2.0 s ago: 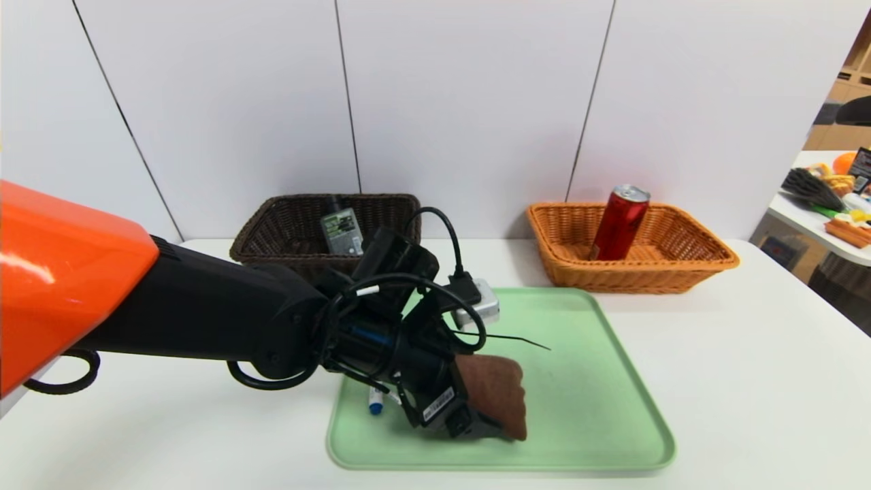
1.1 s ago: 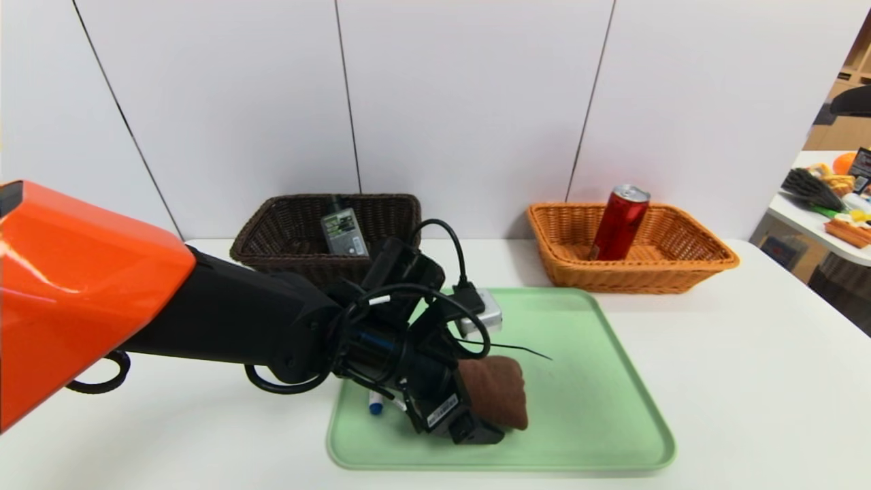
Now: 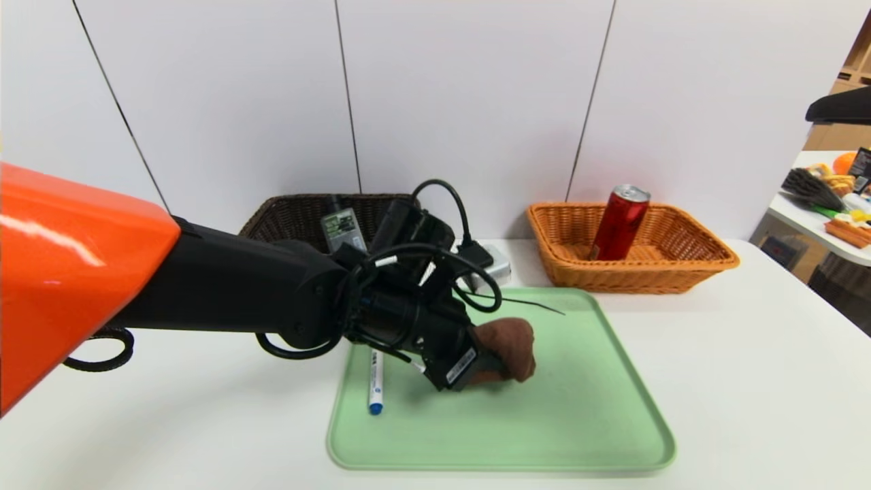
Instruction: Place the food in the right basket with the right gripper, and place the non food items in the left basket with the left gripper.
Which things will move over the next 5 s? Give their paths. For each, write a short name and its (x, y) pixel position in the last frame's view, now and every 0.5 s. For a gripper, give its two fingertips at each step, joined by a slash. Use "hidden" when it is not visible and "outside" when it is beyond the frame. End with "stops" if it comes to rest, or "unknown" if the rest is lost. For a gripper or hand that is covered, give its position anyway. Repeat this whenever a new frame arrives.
brown folded towel: (495, 351) (440, 292) (385, 234) (333, 189) (299, 204) (288, 214) stops
robot's left gripper: (490, 350)/(502, 369) (484, 253)/(503, 263) (422, 180)/(444, 182) (330, 183)/(349, 181) (282, 198)/(300, 196) (285, 210)/(302, 209) stops
robot's right gripper: (818, 114)/outside (802, 142)/(859, 192) (780, 176)/(843, 219) (781, 157)/(839, 205) (784, 158)/(841, 207) (767, 176)/(831, 220) (716, 240)/(790, 247) (703, 261)/(776, 260) (704, 262)/(776, 262) (707, 265)/(780, 265) (710, 264)/(783, 265)

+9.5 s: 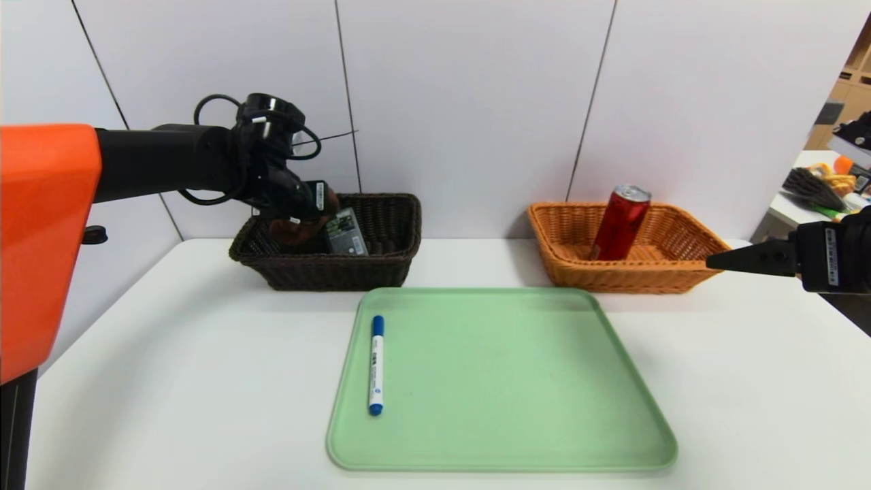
robot's left gripper: (302, 211)/(319, 210) (297, 211)/(323, 209) (287, 211)/(331, 208) (281, 187)/(336, 183) (285, 187)/(358, 186) (294, 266)/(374, 259) (329, 300)/(404, 289) (335, 331)/(414, 320) (340, 357)/(418, 343) (346, 367)/(422, 353) (354, 373)/(427, 358)
robot's right gripper: (713, 265)/(785, 268) (712, 264)/(784, 267) (712, 265)/(783, 268) (714, 267)/(785, 270) (716, 274)/(788, 277) (719, 279)/(791, 282) (720, 285)/(792, 287) (719, 291)/(791, 293) stops

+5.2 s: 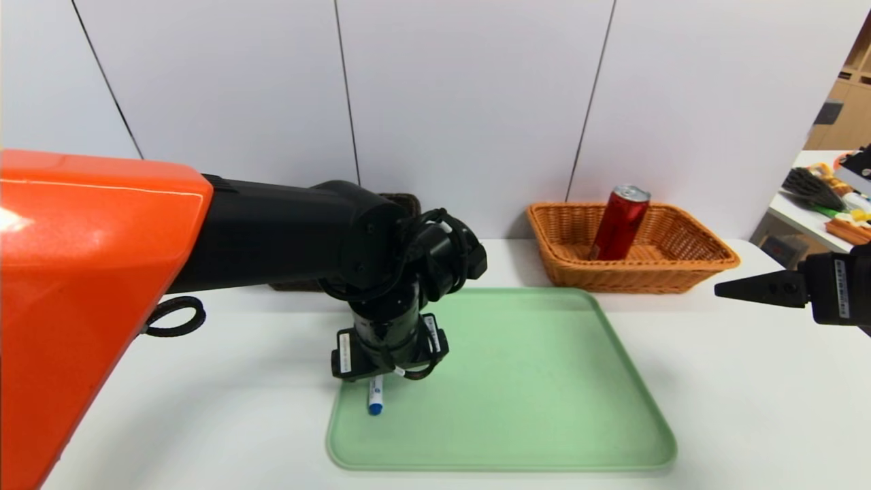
blue and white marker: (377, 365) (377, 365) (377, 365) (377, 365) (377, 365) (379, 365) (382, 365) (399, 348) (422, 324) (438, 294) (376, 218)
robot's left gripper: (356, 374)/(428, 359) (357, 378)/(428, 363) (357, 379)/(428, 365) (359, 380)/(428, 366) (358, 380)/(428, 367) (375, 378)/(409, 372) (382, 376)/(388, 375) (396, 368)/(403, 367) (441, 384)/(449, 383) (443, 301)/(451, 299) (380, 221)/(387, 219)
robot's right gripper: (722, 293)/(794, 295) (723, 292)/(796, 295) (725, 291)/(799, 294) (726, 291)/(800, 295) (727, 289)/(801, 293) (728, 288)/(801, 292) (729, 287)/(802, 291) (728, 285)/(802, 289) (728, 291)/(803, 295) (734, 296)/(810, 301) (735, 301)/(811, 306)

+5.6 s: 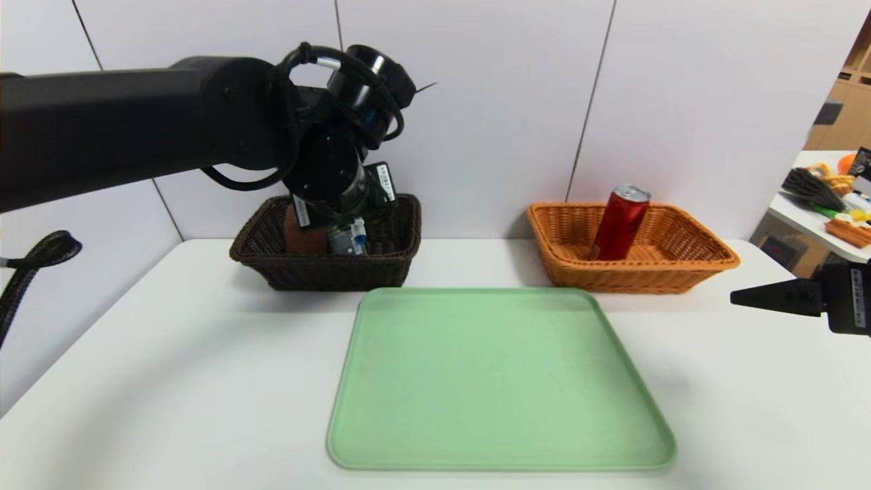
blue and white marker: (354, 214) (356, 226) (361, 227) (360, 232) (359, 236) (352, 242) stops
robot's left gripper: (352, 208)/(358, 207) (354, 219)/(359, 218) (357, 218)/(362, 217) (360, 220)/(365, 219) (348, 224)/(377, 215) (339, 227)/(384, 213) (331, 223)/(384, 210) (312, 204)/(377, 209) (278, 217)/(348, 244) (154, 251)/(247, 273) outside/(63, 321)
robot's right gripper: (737, 301)/(813, 306) (739, 304)/(815, 310) (737, 305)/(813, 310) (736, 306)/(812, 312) (736, 304)/(812, 310) (737, 304)/(813, 309) (738, 306)/(814, 312) (743, 302)/(820, 308) (738, 310)/(810, 303) (723, 333)/(791, 324) (743, 361)/(815, 346)

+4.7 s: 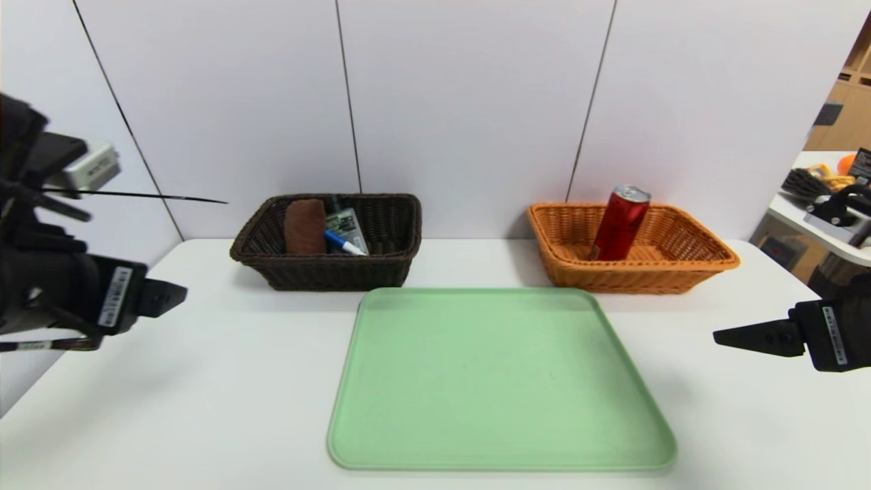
robot's left gripper: (78, 271)/(183, 289) outside/(7, 332) outside outside outside outside outside outside outside outside outside
robot's right gripper: (721, 339)/(790, 328) (764, 376)/(836, 357) outside outside outside outside outside outside outside outside outside

